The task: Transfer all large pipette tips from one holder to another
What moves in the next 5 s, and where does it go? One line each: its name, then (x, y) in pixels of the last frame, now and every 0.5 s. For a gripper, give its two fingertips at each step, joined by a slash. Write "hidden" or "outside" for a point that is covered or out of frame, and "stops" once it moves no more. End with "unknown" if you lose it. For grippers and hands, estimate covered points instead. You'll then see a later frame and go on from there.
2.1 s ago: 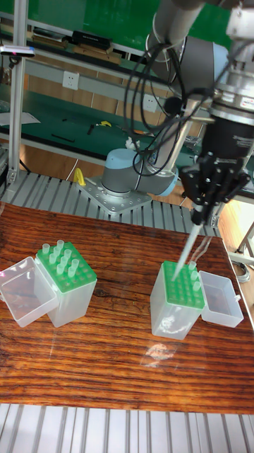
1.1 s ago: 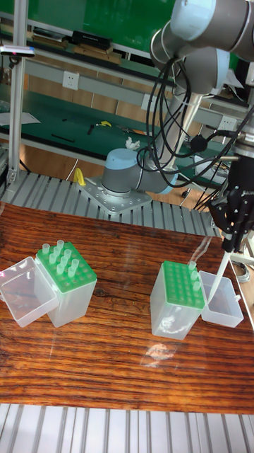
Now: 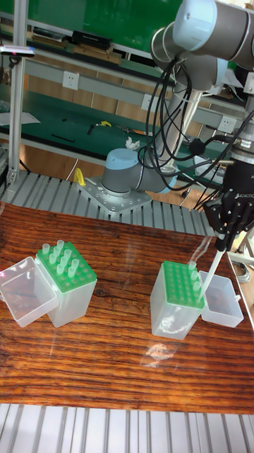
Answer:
large translucent pipette tip: (211, 273) (211, 273) (210, 273) (210, 275) (208, 277) (208, 279) (208, 280) (209, 281) (201, 295) (194, 309) (191, 314)
black two-finger gripper: (219, 250)/(227, 250) (219, 250)/(227, 251) (219, 250)/(227, 251) (218, 251)/(226, 252) (217, 253)/(225, 254) (217, 255)/(224, 256) (218, 257)/(225, 258) (218, 259)/(226, 259) (215, 258)/(229, 257) (212, 258)/(232, 255) (191, 256)/(213, 253)

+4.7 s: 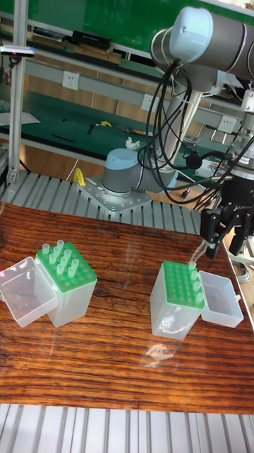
black two-finger gripper: (210, 258)/(234, 254) (178, 256)/(199, 252) (147, 254)/(165, 251) (115, 252)/(131, 249) (106, 257)/(122, 253) (97, 262)/(114, 258) (88, 267)/(106, 263) (80, 271)/(97, 267) (72, 275)/(89, 272) (67, 278)/(83, 275) (66, 278)/(82, 275)

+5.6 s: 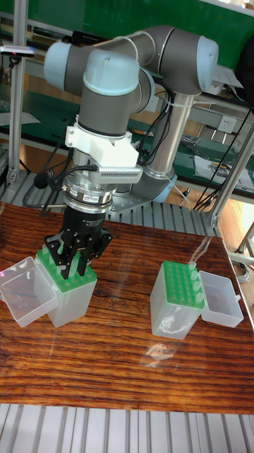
large translucent pipette tip: (68, 291) (68, 291) (68, 291) (68, 291) (68, 291) (68, 291) (69, 290) (70, 288) (72, 284) (76, 277) (82, 266)
clear tip holder with green rack: (53, 287) (53, 287) (53, 287) (53, 287) (53, 287) (53, 287) (54, 288) (54, 288) (56, 288) (58, 289) (60, 290)
black two-finger gripper: (65, 278)/(81, 275) (65, 278)/(80, 275) (65, 278)/(80, 275) (65, 278)/(79, 275) (65, 278)/(78, 275) (67, 278)/(77, 276) (69, 275)/(78, 274) (71, 272)/(80, 271) (74, 267)/(82, 266) (78, 259)/(87, 258) (84, 247)/(94, 246)

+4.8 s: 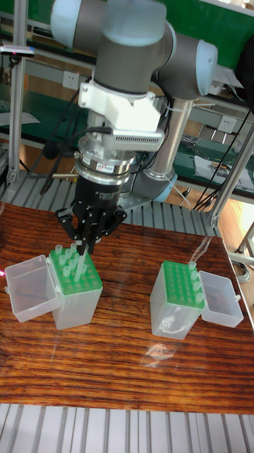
large translucent pipette tip: (79, 273) (87, 256) (94, 242) (108, 239) (122, 246) (137, 253) (152, 253) (164, 253) (176, 251) (188, 249) (193, 248)
black two-finger gripper: (81, 254)/(90, 254) (89, 236)/(99, 235) (95, 222)/(106, 221) (109, 216)/(119, 216) (124, 223)/(134, 223) (140, 230)/(149, 230) (156, 229)/(165, 230) (168, 229)/(176, 229) (181, 227)/(190, 228) (194, 226)/(203, 227) (199, 225)/(208, 226)

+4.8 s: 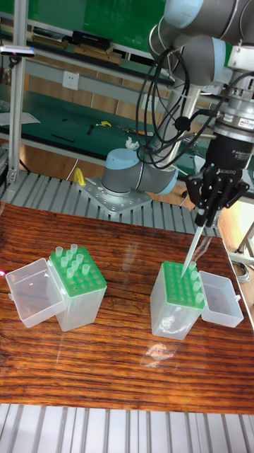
large translucent pipette tip: (191, 314) (191, 314) (191, 314) (190, 314) (185, 313) (183, 312) stops
large translucent pipette tip: (192, 248) (193, 247) (194, 245) (194, 244) (194, 245) (193, 246) (192, 248) (190, 250) (187, 257) (182, 270) (178, 283)
clear tip holder with green rack: (191, 301) (191, 301) (191, 301) (191, 300) (188, 300) stops
black two-finger gripper: (199, 225)/(208, 226) (200, 224)/(208, 225) (200, 222)/(208, 223) (200, 221)/(208, 222) (199, 222)/(208, 223) (199, 223)/(207, 224) (198, 225)/(206, 226) (196, 227)/(205, 228) (193, 229)/(202, 229) (187, 228)/(199, 228) (181, 227)/(195, 226)

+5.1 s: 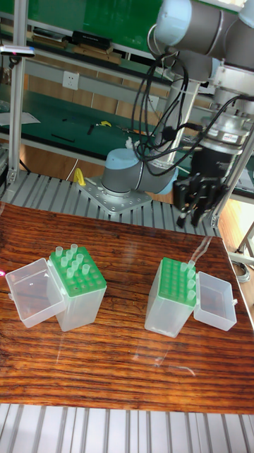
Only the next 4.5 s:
black two-finger gripper: (180, 226)/(194, 225) (153, 241)/(166, 239) (126, 256)/(137, 253) (111, 263)/(122, 260) (101, 266)/(111, 264) (92, 269)/(103, 265) (84, 272)/(96, 266) (82, 273)/(93, 267) (82, 273)/(93, 267) (82, 273)/(92, 268)

